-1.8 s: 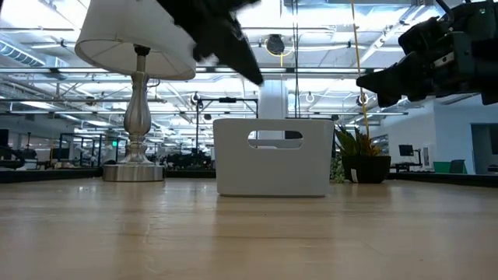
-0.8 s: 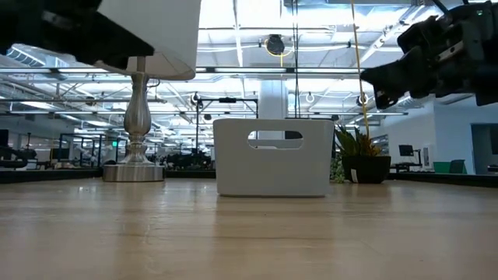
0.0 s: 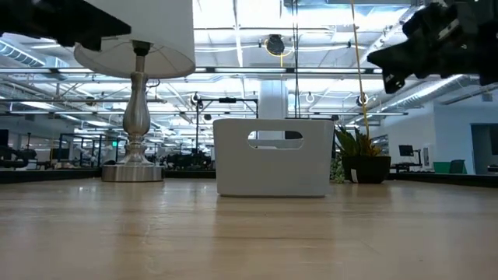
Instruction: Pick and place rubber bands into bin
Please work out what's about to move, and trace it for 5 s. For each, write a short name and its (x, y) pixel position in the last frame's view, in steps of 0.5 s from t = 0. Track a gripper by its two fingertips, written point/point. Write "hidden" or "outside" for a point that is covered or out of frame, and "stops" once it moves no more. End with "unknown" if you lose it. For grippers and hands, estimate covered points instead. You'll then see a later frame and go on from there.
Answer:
robot's left gripper: (131, 29)/(131, 29) (117, 44)/(117, 44) (111, 58)/(111, 58) (113, 65)/(113, 65) (115, 77)/(115, 77) (119, 83)/(118, 83) stops
robot's right gripper: (369, 58)/(369, 58) (382, 81)/(382, 81) (399, 63)/(399, 63) (395, 83)/(395, 83) (383, 91)/(383, 91) stops

